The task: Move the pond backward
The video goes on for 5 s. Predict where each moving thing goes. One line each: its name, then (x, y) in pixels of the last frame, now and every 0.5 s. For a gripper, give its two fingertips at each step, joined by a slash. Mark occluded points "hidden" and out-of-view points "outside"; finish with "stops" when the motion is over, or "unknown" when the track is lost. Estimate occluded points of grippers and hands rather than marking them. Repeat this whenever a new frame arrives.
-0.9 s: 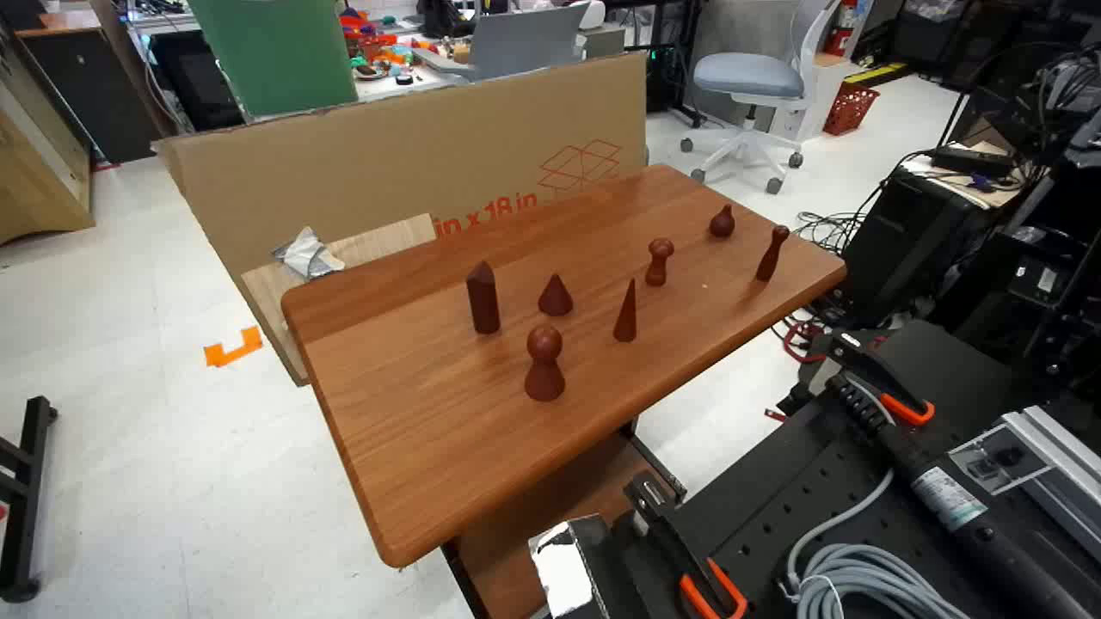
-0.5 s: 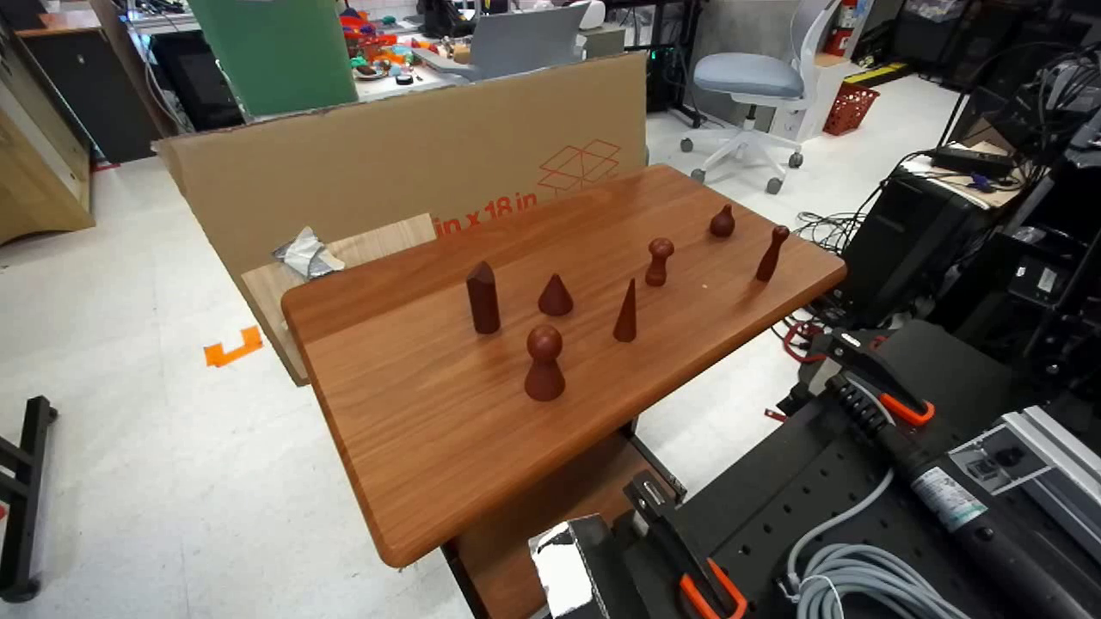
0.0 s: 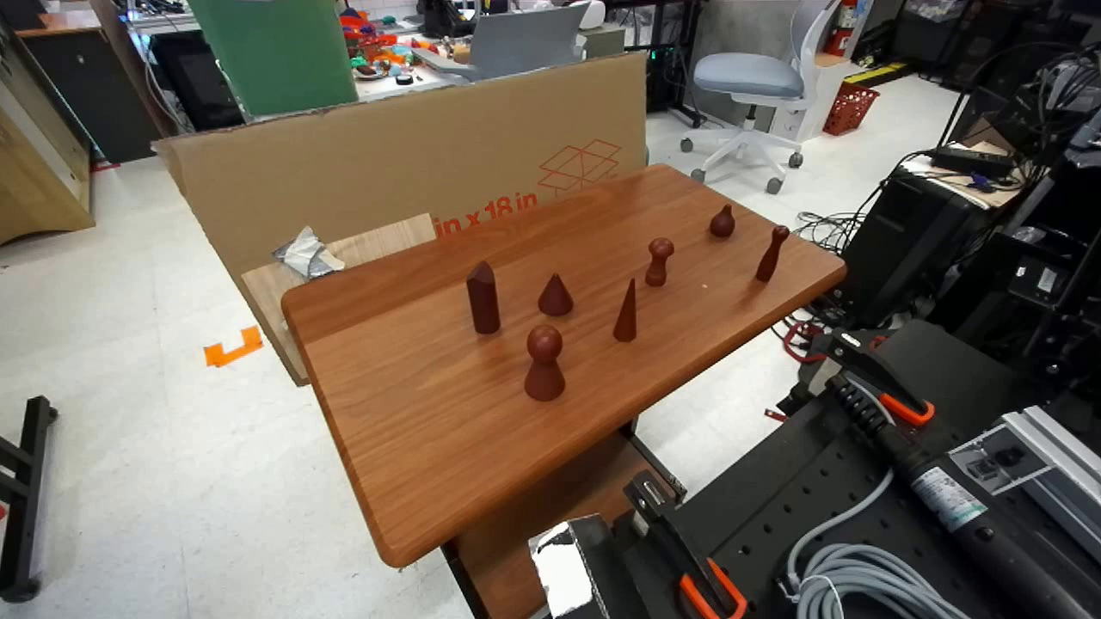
small brown wooden pawn: (659, 261) (659, 261) (659, 261) (659, 261) (659, 261) (659, 261) (663, 256) (668, 235) (658, 203) (647, 177) (636, 201)
gripper: outside (860, 67)/(788, 83) (763, 167)/(705, 194) (725, 207)/(674, 242) (696, 222)/(648, 261) (680, 252)/(636, 290) (669, 268)/(649, 284) (681, 236)/(665, 245) (680, 154)/(662, 158) (657, 191)/(639, 196) (649, 213)/(628, 219)

